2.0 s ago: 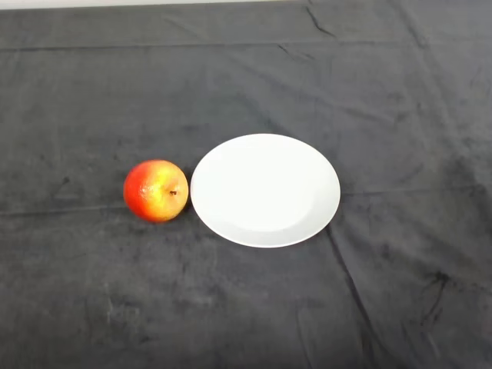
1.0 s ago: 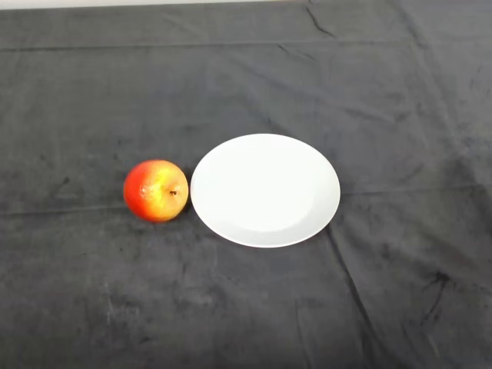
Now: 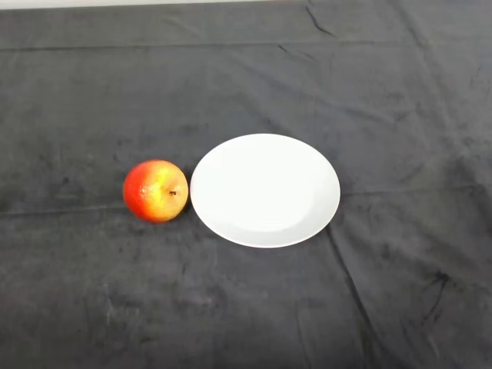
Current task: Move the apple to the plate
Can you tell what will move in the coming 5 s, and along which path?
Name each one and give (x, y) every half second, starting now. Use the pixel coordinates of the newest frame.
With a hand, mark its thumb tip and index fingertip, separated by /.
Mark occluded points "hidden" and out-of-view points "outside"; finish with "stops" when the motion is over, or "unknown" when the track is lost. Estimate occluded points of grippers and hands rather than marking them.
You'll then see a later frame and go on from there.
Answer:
red and yellow apple: (155, 191) (155, 191) (155, 191) (155, 191) (155, 191) (155, 191) (155, 191) (156, 191) (162, 192) (148, 170) (148, 150)
black robot hand: outside (27, 207)/(0, 96) (76, 237)/(0, 115) (115, 251)/(43, 119) (151, 260)/(93, 126) (178, 246)/(115, 114) (194, 233)/(124, 106) (205, 228)/(165, 128) (201, 218)/(188, 155) (191, 198)/(173, 130) (191, 174)/(166, 105)

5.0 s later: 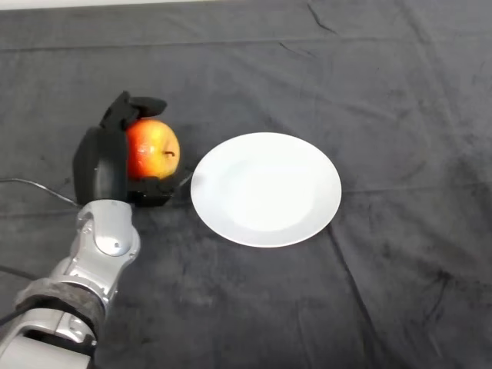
red and yellow apple: (148, 150) (193, 126) (233, 146) (263, 169) (267, 181) (265, 184) (257, 178) (250, 178) (225, 165) (228, 179) (222, 164)
black robot hand: (191, 174)/(166, 105) (234, 155)/(217, 79) (269, 178)/(264, 103) (294, 206)/(302, 131) (295, 221)/(307, 147) (291, 223)/(278, 98) (284, 217)/(264, 90) (282, 217)/(254, 78) (263, 209)/(228, 58) (218, 175)/(154, 21) (152, 138)/(40, 0)

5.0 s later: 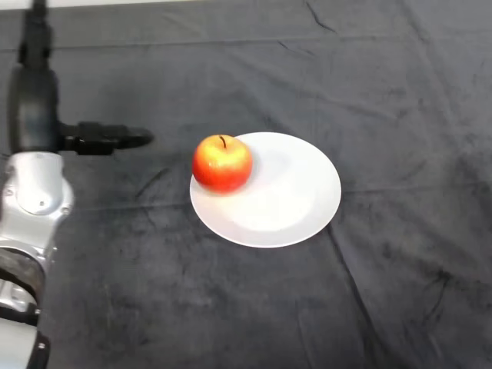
red and yellow apple: (222, 164) (221, 171) (222, 171) (223, 169) (227, 166) (228, 171) (229, 168) (229, 171) stops
black robot hand: (152, 138)/(40, 0) (72, 107)/(0, 0) outside outside outside outside outside outside outside outside outside

